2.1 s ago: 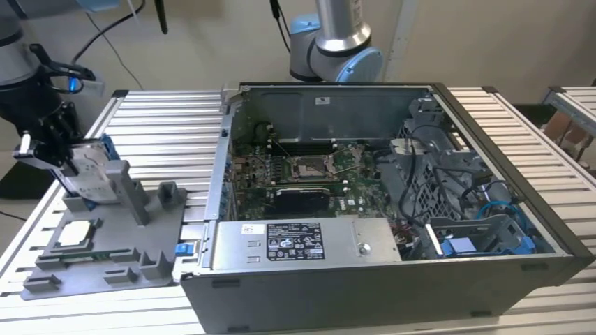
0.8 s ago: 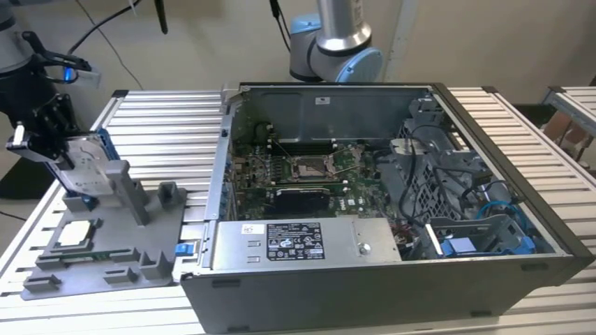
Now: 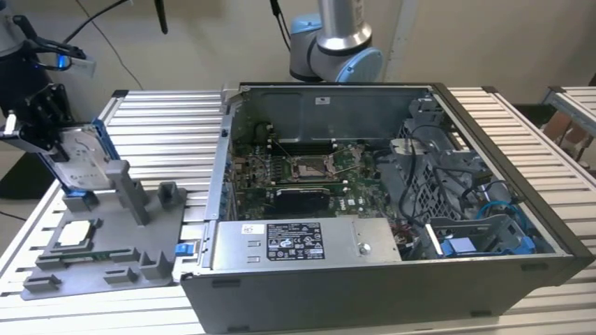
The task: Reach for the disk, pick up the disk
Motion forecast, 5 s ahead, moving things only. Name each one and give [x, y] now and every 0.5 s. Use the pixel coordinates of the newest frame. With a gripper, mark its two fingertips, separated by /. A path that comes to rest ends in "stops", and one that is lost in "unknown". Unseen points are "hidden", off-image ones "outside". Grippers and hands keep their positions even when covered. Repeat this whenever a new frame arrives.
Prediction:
hard disk in blue caddy: [81, 159] [79, 156] [77, 152] [75, 149] [73, 145] [71, 141] [69, 137] [67, 133] [66, 129] [64, 125] [60, 120]
gripper: [66, 156]/[66, 156] [64, 153]/[64, 153] [62, 150]/[62, 150] [59, 147]/[59, 147] [57, 143]/[57, 143] [54, 139]/[54, 139] [51, 134]/[51, 134] [49, 131]/[49, 131] [47, 128]/[47, 128] [45, 125]/[45, 125] [41, 119]/[41, 119]

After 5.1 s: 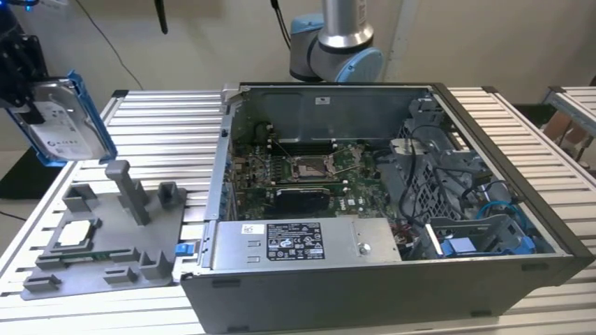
hard disk in blue caddy: [60, 119] [57, 114] [54, 110] [51, 104] [48, 98] [44, 92] [41, 86] [37, 79] [33, 71] [29, 63] [25, 56]
gripper: [41, 118]/[41, 118] [37, 113]/[37, 113] [34, 108]/[34, 108] [30, 103]/[30, 103] [26, 96]/[26, 96] [22, 90]/[22, 90] [17, 83]/[17, 83] [13, 77]/[13, 77] [8, 69]/[8, 69] [2, 60]/[2, 60] outside

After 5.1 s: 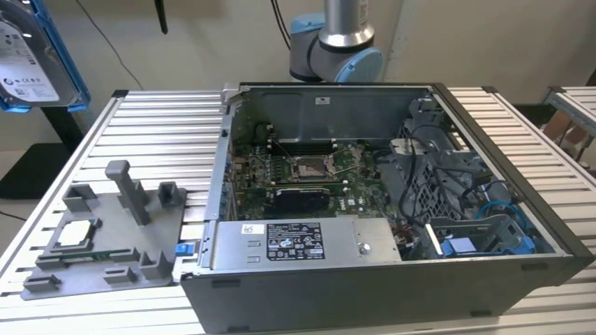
hard disk in blue caddy: [24, 54] [27, 53] [29, 52] [32, 51] [34, 50] [42, 49] [51, 49] [61, 48] [69, 48] [78, 48] [87, 48]
gripper: outside outside outside outside [5, 43]/[5, 43] [18, 43]/[18, 43] [28, 43]/[28, 43] [37, 42]/[37, 42] [45, 42]/[45, 42] [55, 42]/[55, 42] [65, 42]/[65, 42]

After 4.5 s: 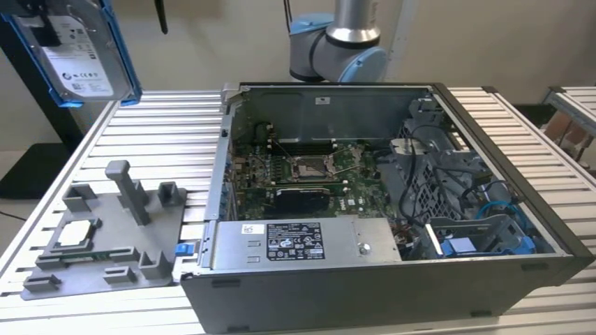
hard disk in blue caddy: [78, 48] [87, 48] [96, 48] [104, 47] [117, 47] [131, 47] [145, 46] [158, 46] [174, 46] [186, 46] [199, 45]
gripper: [55, 42]/[55, 42] [65, 42]/[65, 42] [75, 42]/[75, 42] [85, 42]/[85, 42] [99, 42]/[99, 42] [113, 42]/[113, 42] [126, 42]/[126, 42] [140, 42]/[140, 42] [154, 42]/[154, 42] [168, 41]/[168, 41] [181, 41]/[181, 41]

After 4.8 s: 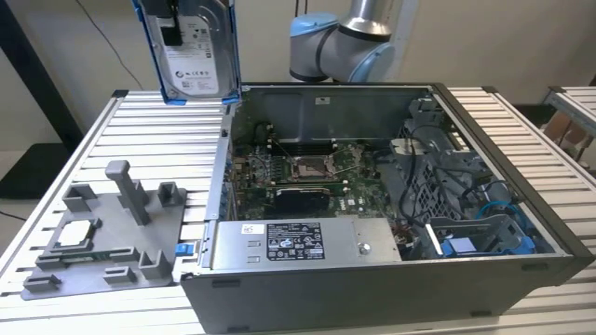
hard disk in blue caddy: [193, 46] [207, 45] [221, 45] [233, 45] [246, 44] [258, 44] [270, 44] [283, 44] [296, 44] [310, 43] [321, 43]
gripper: [176, 41]/[176, 41] [189, 41]/[189, 41] [201, 41]/[201, 41] [214, 41]/[214, 41] [226, 41]/[226, 41] [238, 41]/[238, 41] [250, 41]/[250, 41] [263, 41]/[263, 41] [276, 41]/[276, 41] [291, 41]/[291, 41] [301, 41]/[301, 41]

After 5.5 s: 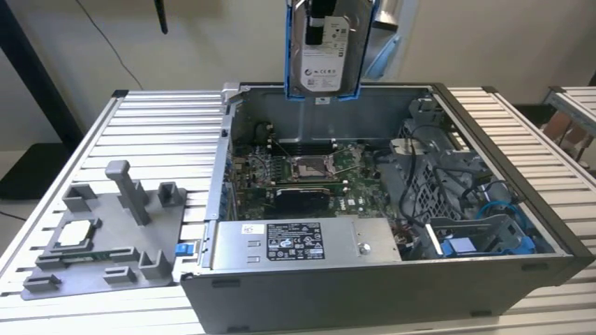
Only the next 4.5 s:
hard disk in blue caddy: [329, 43] [336, 43] [347, 43] [357, 43] [365, 43] [373, 43] [381, 43] [384, 43] stops
gripper: [309, 41]/[309, 41] [317, 40]/[317, 40] [326, 40]/[326, 40] [336, 40]/[336, 40] [346, 40]/[346, 40] [354, 40]/[354, 40] [362, 40]/[362, 40] [366, 40]/[366, 40] stops

